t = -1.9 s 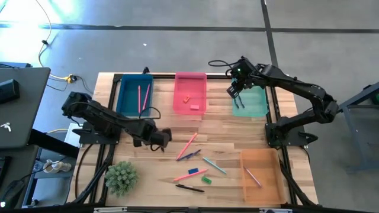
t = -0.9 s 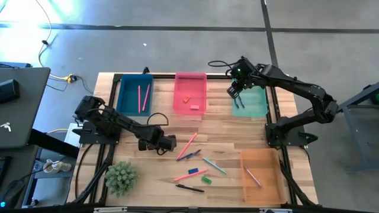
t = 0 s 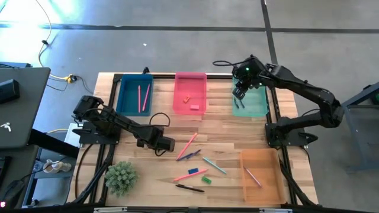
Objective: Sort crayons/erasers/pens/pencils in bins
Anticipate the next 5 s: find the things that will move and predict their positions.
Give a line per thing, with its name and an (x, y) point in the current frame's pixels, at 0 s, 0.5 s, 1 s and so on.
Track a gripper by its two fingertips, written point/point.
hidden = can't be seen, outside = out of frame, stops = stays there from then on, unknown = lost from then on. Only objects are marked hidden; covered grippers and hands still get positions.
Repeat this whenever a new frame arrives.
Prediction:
black pen: hidden (174, 135) (190, 128) (199, 121) (206, 113) (208, 112) (208, 112) (208, 112) hidden hidden hidden
robot's left gripper: (159, 146)/(160, 146) (171, 144)/(172, 144) (187, 137)/(188, 138) (200, 124)/(200, 124) (205, 120)/(205, 120) (206, 118)/(206, 119) (206, 119)/(206, 119) (203, 120)/(204, 124) (193, 116)/(194, 121) (189, 111)/(189, 116) (188, 113)/(188, 117)
robot's right gripper: (235, 86)/(238, 82) (227, 100)/(228, 96) (225, 105)/(225, 101) (224, 112)/(224, 108) (214, 110)/(214, 106) (207, 105)/(208, 101) (207, 108)/(207, 107) (211, 113)/(211, 113) (229, 132)/(229, 132) (241, 143)/(241, 142) (247, 159)/(247, 158)

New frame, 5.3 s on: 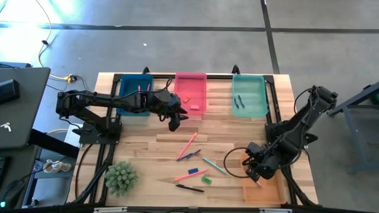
black pen: hidden (260, 180) (253, 184) (248, 187) stops
robot's left gripper: (188, 114)/(188, 118) (185, 121)/(187, 125) (186, 117)/(188, 121) (184, 114)/(186, 118) (182, 107)/(185, 110) (187, 121)/(189, 124) (189, 128)/(192, 132) (195, 132)/(198, 135) (195, 133)/(198, 136) (193, 135)/(196, 138) (193, 138)/(194, 138)
robot's right gripper: (249, 167)/(250, 166) (253, 174)/(254, 174) (255, 175)/(257, 173) (252, 173)/(254, 170) (247, 168)/(250, 165) (246, 162)/(248, 160) (246, 160)/(248, 158) stops

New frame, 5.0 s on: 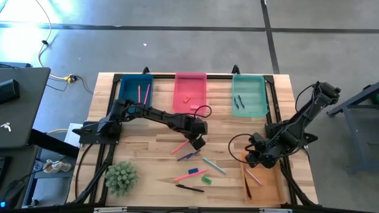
pink pencil: (184, 144) (177, 136) (158, 108) (147, 98) (142, 93) (138, 90) (137, 91) (141, 93) stops
robot's left gripper: (193, 138)/(194, 138) (190, 131)/(190, 131) (174, 95)/(174, 95) (152, 85)/(153, 85) (146, 75)/(146, 75) (143, 82)/(144, 83) (143, 80)/(143, 80) (145, 85)/(146, 85) (147, 85)/(148, 85) (147, 84)/(151, 86) (147, 77)/(151, 80)
robot's right gripper: (247, 159)/(250, 156) (246, 158)/(248, 156) (243, 155)/(246, 153) (237, 150)/(240, 148) (229, 141)/(231, 140) (227, 136)/(229, 135) (226, 131)/(229, 130) (225, 130)/(228, 129) (223, 129)/(225, 128) (216, 124)/(218, 122) (212, 121)/(214, 118)

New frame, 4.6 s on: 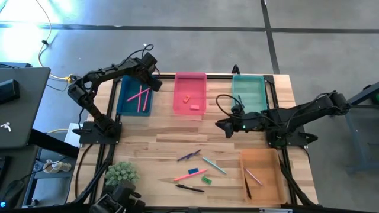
robot's left gripper: (148, 83)/(152, 86) (147, 76)/(152, 79) (160, 88)/(163, 91) (166, 100)/(169, 103) (160, 108)/(164, 111) (156, 113)/(160, 116) (155, 112)/(159, 116) (156, 112)/(159, 116) (156, 112)/(159, 116) (153, 109)/(156, 113) (151, 108)/(154, 112)
robot's right gripper: (215, 124)/(217, 122) (213, 121)/(215, 118) (219, 145)/(221, 141) (218, 159)/(220, 156) (214, 160)/(216, 155) (208, 161)/(210, 157) (206, 163)/(209, 159) (206, 161)/(208, 158) (207, 163)/(210, 159) (210, 162)/(210, 162) (210, 164)/(210, 164)

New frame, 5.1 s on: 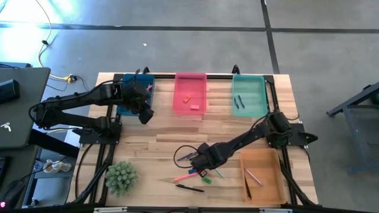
robot's left gripper: (151, 108)/(154, 112) (152, 107)/(154, 112) (156, 108)/(158, 112) (169, 115)/(170, 119) (179, 126)/(179, 131) (182, 128)/(184, 133) (182, 139)/(184, 145) (180, 150)/(182, 155) (180, 154)/(182, 159) stops
robot's right gripper: (210, 164)/(210, 163) (210, 159)/(210, 159) (223, 147)/(224, 147) (238, 144)/(239, 144) (246, 155)/(247, 155) (254, 169)/(254, 168) (255, 170)/(256, 170) (256, 169)/(256, 169) (254, 167)/(255, 166) (254, 169)/(258, 165) (254, 168)/(258, 165)

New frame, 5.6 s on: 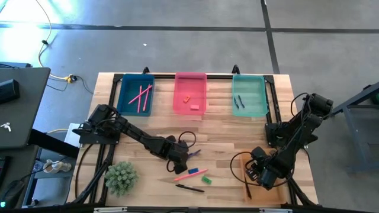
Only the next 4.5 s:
purple crayon: (185, 157) (189, 152) (194, 147) (203, 143) (214, 140) (217, 139) (217, 138) hidden hidden hidden
robot's left gripper: (180, 154)/(182, 158) (180, 155)/(180, 155) (183, 153)/(183, 153) (202, 146)/(202, 146) (213, 143)/(213, 143) (215, 141)/(215, 141) (215, 142)/(215, 142) (215, 138)/(215, 138) (216, 131)/(215, 133) (212, 118)/(211, 124)
robot's right gripper: (254, 168)/(258, 164) (252, 169)/(256, 166) (245, 169)/(248, 165) (240, 164)/(242, 159) (229, 156)/(231, 151) (220, 146)/(223, 140) (215, 141)/(218, 136) (213, 136)/(213, 134) (211, 130)/(211, 130) (211, 122)/(212, 122)

